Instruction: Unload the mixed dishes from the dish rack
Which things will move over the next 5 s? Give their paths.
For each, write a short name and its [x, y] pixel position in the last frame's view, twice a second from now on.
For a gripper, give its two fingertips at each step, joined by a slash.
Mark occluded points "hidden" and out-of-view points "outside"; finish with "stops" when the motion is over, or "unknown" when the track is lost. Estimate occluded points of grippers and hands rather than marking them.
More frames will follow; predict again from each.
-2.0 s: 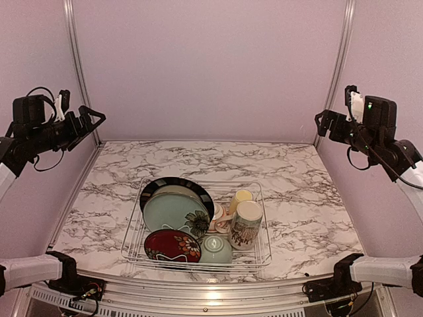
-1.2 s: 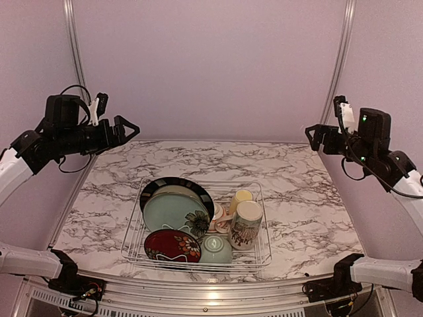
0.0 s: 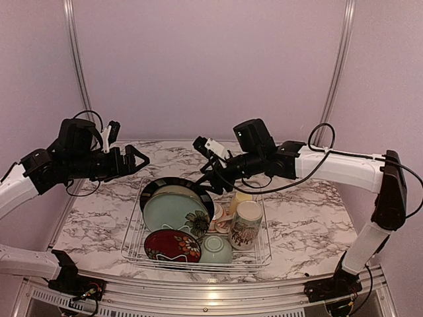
cream plate with black striped rim: [176, 205] [176, 205] [177, 204] [178, 198] [181, 186] [202, 157] [223, 129] [284, 143] [303, 159] [298, 167] [295, 169]
robot's left gripper: [128, 168]/[149, 160] [126, 167]/[147, 159] [125, 166]/[146, 158] [121, 165]/[142, 157] [119, 165]/[141, 157] [111, 166]/[133, 155] [110, 166]/[131, 155] [112, 168]/[133, 157] stops
robot's right gripper: [194, 186]/[200, 173] [188, 193]/[190, 186] [188, 191]/[189, 189] [188, 189]/[188, 188] [192, 171]/[192, 170] [196, 157]/[197, 156] [229, 119]/[229, 119] [309, 140]/[309, 141] [317, 170]/[317, 170] [311, 176]/[311, 176] [307, 172]/[308, 178]

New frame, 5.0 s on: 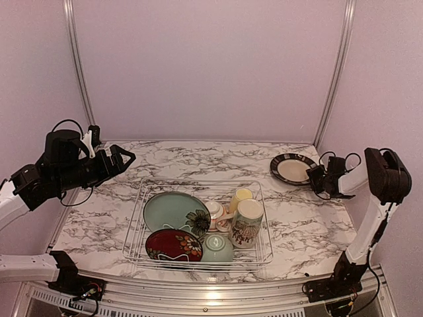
pale green flower plate: [177, 216] [177, 216] [177, 216] [177, 216] [177, 216] [177, 216] [177, 216] [177, 216] [178, 216] [179, 216] [181, 206]
robot's left gripper: [115, 168]/[134, 156] [112, 169]/[133, 158] [101, 169]/[124, 158] [102, 170]/[124, 158] [106, 172]/[129, 160] stops
robot's right gripper: [307, 170]/[309, 178] [311, 161]/[321, 180] [303, 151]/[322, 162] [237, 160]/[252, 151] [192, 195]/[202, 175] [183, 213]/[192, 192] [185, 208]/[189, 200] [184, 205]/[185, 200] [183, 205]/[184, 203] [184, 205]/[184, 203] [187, 192]/[188, 190]

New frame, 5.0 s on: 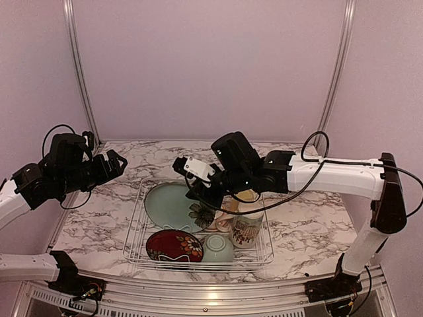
pale green flower plate: [180, 207] [213, 163] [266, 132] [307, 151] [309, 168] [301, 168] [299, 166] [295, 166] [294, 168] stops
robot's left gripper: [104, 174]/[126, 161] [104, 174]/[126, 162] [104, 174]/[126, 162] [105, 174]/[128, 162] [107, 174]/[129, 162] [107, 174]/[128, 162] [113, 174]/[133, 162] stops
robot's right gripper: [187, 195]/[188, 193] [202, 153]/[203, 151] [279, 130]/[280, 131] [322, 153]/[323, 154] [319, 171]/[320, 173] [312, 170]/[313, 172] [308, 169]/[309, 171] [303, 170]/[304, 174] [303, 166]/[308, 177] [304, 166]/[312, 178] [307, 163]/[318, 177]

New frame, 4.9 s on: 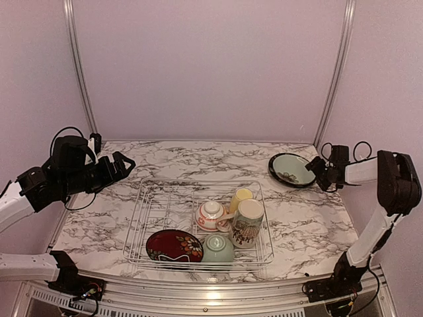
red floral plate: [174, 247] [174, 247] [174, 247] [174, 247] [174, 247] [175, 247] [175, 246] [175, 234] [187, 192] [256, 140] [295, 153]
robot's right gripper: [306, 166]/[316, 180] [296, 147]/[312, 154] [221, 179]/[232, 161] [191, 239]/[193, 215] [183, 245]/[184, 232] [183, 240]/[183, 237] [183, 237]/[184, 235] [185, 224]/[185, 223] [195, 187]/[195, 186] [272, 131]/[272, 131] [315, 158]/[315, 158]

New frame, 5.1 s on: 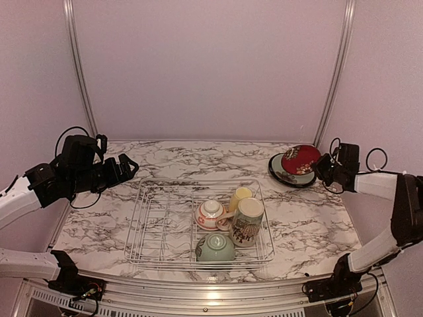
red floral plate: [301, 160] [297, 164] [297, 165] [295, 166] [292, 167] [293, 168] [293, 169] [294, 170] [294, 170] [294, 170] hidden
robot's left gripper: [115, 177]/[138, 166] [116, 177]/[138, 166] [115, 176]/[137, 165] [115, 176]/[137, 165] [115, 176]/[137, 165] [114, 175]/[135, 164] [114, 175]/[135, 164] [114, 175]/[135, 164] [117, 177]/[138, 166] [130, 178]/[150, 168] [132, 177]/[152, 167]
robot's right gripper: [311, 164]/[311, 165] [306, 172]/[306, 172] [305, 173]/[305, 174] [301, 172]/[301, 174] [299, 169]/[300, 175] [297, 168]/[301, 178] [299, 162]/[306, 178] [297, 165]/[306, 181] [298, 163]/[311, 176] [251, 190]/[267, 183] [236, 209]/[254, 196]

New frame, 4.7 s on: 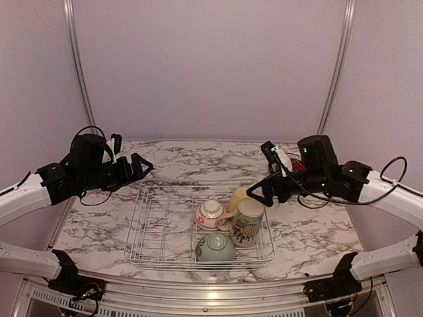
tall coral-patterned mug: [245, 223] [245, 223] [245, 223] [245, 222] [245, 220] [243, 209] [239, 191] [230, 183] [224, 165] [223, 163] [222, 161]
robot's left gripper: [132, 176]/[152, 166] [132, 178]/[152, 168] [132, 177]/[152, 167] [133, 177]/[153, 167] [133, 178]/[154, 168] [135, 179]/[155, 168] [141, 178]/[159, 166] [160, 178]/[174, 167] [187, 182]/[195, 169] [214, 171]/[217, 161] [215, 161]/[215, 159]
robot's right gripper: [247, 193]/[263, 182] [236, 211]/[255, 197] [238, 216]/[257, 202] [238, 217]/[255, 204] [240, 214]/[255, 202] [237, 197]/[252, 188] [237, 171]/[251, 171] [234, 160]/[245, 165] [236, 142]/[241, 153] [234, 140]/[238, 151] [237, 137]/[236, 150]

